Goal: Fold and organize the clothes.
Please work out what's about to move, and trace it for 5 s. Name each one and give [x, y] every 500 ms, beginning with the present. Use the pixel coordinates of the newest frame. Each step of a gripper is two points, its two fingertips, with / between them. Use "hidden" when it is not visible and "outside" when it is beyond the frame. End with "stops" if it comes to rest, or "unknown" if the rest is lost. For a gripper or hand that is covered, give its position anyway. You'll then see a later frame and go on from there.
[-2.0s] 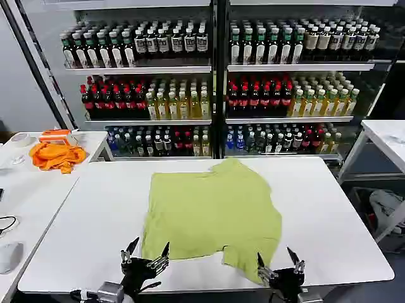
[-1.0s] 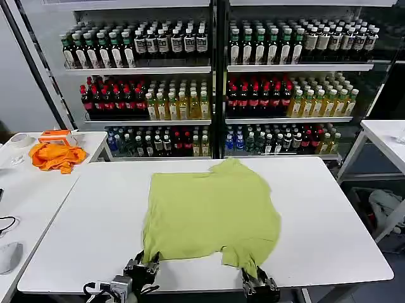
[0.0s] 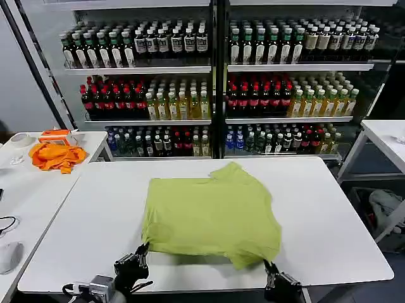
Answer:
light green T-shirt: [213, 217] [214, 212] [213, 209] [212, 208] [212, 208] [213, 208] [213, 208] [214, 214] [214, 227] [214, 233] [214, 234]
robot's left gripper: [149, 240]/[149, 240] [153, 233]/[153, 233] [156, 225]/[156, 225] [146, 220]/[167, 224] [142, 226]/[163, 229] [151, 232]/[152, 232] [151, 233]/[152, 233] [148, 237]/[149, 237] [134, 249]/[158, 252] [124, 244]/[149, 248] [129, 218]/[151, 221]
robot's right gripper: [270, 252]/[270, 252] [269, 232]/[269, 232] [263, 217]/[263, 217] [251, 217]/[272, 212] [263, 228]/[285, 224] [272, 235]/[272, 235] [273, 238]/[273, 238] [276, 247]/[276, 247] [270, 266]/[294, 262] [276, 245]/[301, 241] [257, 206]/[277, 203]

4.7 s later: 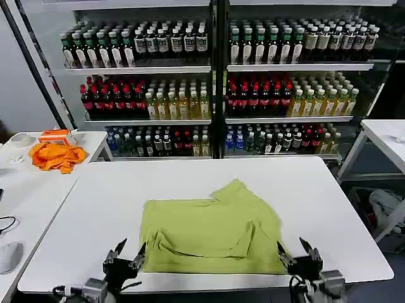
light green T-shirt: [214, 234] [214, 234] [214, 234] [213, 234] [210, 233] [209, 232] [209, 232] [209, 235] [208, 241] stops
robot's left gripper: [125, 235]/[149, 239] [132, 210]/[154, 213] [138, 200]/[157, 203] [147, 204]/[148, 204] [149, 205]/[149, 205] [149, 201]/[149, 201] [149, 201]/[149, 201] [149, 211]/[149, 211] [147, 227]/[148, 227] [136, 227]/[158, 233] [135, 233]/[158, 234]
robot's right gripper: [270, 229]/[293, 225] [247, 196]/[266, 194] [233, 186]/[250, 184] [236, 188]/[236, 188] [236, 187]/[236, 187] [237, 180]/[237, 180] [246, 182]/[246, 182] [257, 200]/[257, 200] [260, 222]/[260, 222] [250, 229]/[270, 226] [254, 236]/[276, 233]

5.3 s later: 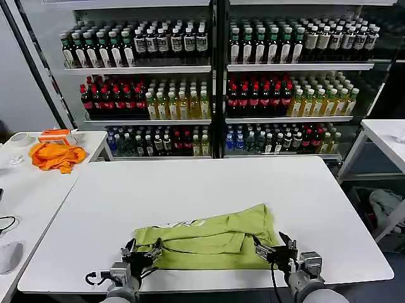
light green T-shirt: [208, 244] [207, 243] [189, 240] [150, 233] [165, 232] [173, 235] [175, 235] [175, 235] [175, 235] [177, 235] [168, 232]
robot's left gripper: [148, 239]/[149, 239] [150, 240]/[150, 240] [131, 230]/[131, 230] [90, 208]/[91, 208] [141, 207]/[141, 206] [174, 218]/[189, 211] [171, 209]/[188, 204] [137, 221]/[157, 217] [140, 229]/[159, 225] [156, 226]/[156, 226] [158, 226]/[159, 226]
robot's right gripper: [255, 237]/[277, 234] [257, 236]/[279, 233] [259, 232]/[282, 230] [258, 232]/[280, 229] [260, 230]/[282, 227] [260, 229]/[282, 226] [258, 228]/[280, 225] [257, 229]/[279, 226] [258, 228]/[280, 225] [260, 228]/[283, 225] [261, 229]/[284, 227]

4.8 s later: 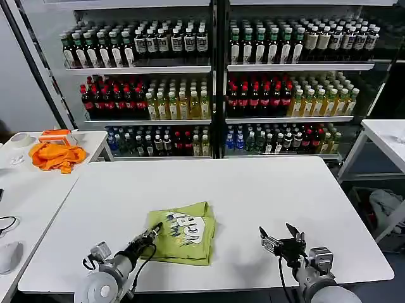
light green T-shirt: [180, 235] [150, 228] [120, 222] [105, 218] [142, 215] [182, 218] [197, 222] [199, 223] [199, 223] [197, 223] [208, 219]
robot's left gripper: [158, 227]/[158, 227] [155, 223]/[155, 222] [95, 198]/[95, 197] [110, 210]/[110, 210] [166, 209]/[167, 209] [199, 201]/[219, 203] [200, 185]/[219, 185] [148, 192]/[168, 188] [134, 202]/[155, 197] [131, 205]/[152, 200] [130, 206]/[150, 200]
robot's right gripper: [261, 229]/[283, 226] [263, 229]/[285, 226] [260, 228]/[283, 225] [261, 228]/[284, 225] [262, 227]/[285, 224] [264, 225]/[287, 222] [249, 222]/[270, 220] [215, 220]/[233, 222] [218, 222]/[219, 222] [219, 219]/[219, 219] [237, 208]/[237, 208]

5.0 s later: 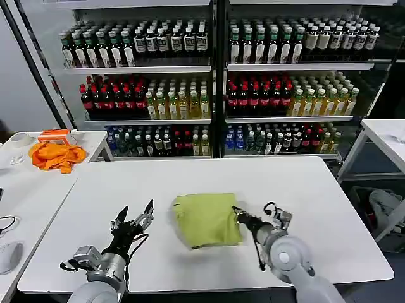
light green T-shirt: [208, 219] [235, 215] [236, 215] [236, 215] [236, 215] [235, 215] [232, 215] [228, 216] [225, 217] stops
robot's left gripper: [130, 206]/[150, 200] [140, 212]/[161, 208] [164, 219]/[187, 221] [190, 232]/[212, 239] [204, 235]/[226, 242] [196, 227]/[217, 231] [180, 211]/[202, 212] [177, 205]/[199, 207] [152, 208]/[175, 210] [144, 212]/[169, 214] [144, 214]/[169, 215]
robot's right gripper: [237, 208]/[237, 208] [255, 207]/[273, 211] [271, 199]/[292, 200] [282, 197]/[304, 197] [287, 197]/[309, 197] [289, 195]/[311, 195] [288, 195]/[310, 195] [285, 197]/[308, 197] [262, 215]/[283, 217] [253, 218]/[259, 219] [252, 211]/[252, 211]

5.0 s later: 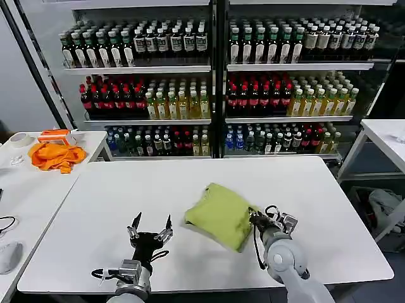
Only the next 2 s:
light green T-shirt: [223, 216] [225, 210] [227, 207] stops
robot's left gripper: [144, 214]/[169, 215] [144, 213]/[169, 215] [145, 211]/[169, 213] [152, 211]/[177, 213] [151, 214]/[176, 214]
robot's right gripper: [252, 211]/[252, 211] [250, 196]/[250, 196] [243, 178]/[262, 179] [268, 185]/[290, 184] [279, 209]/[305, 207]

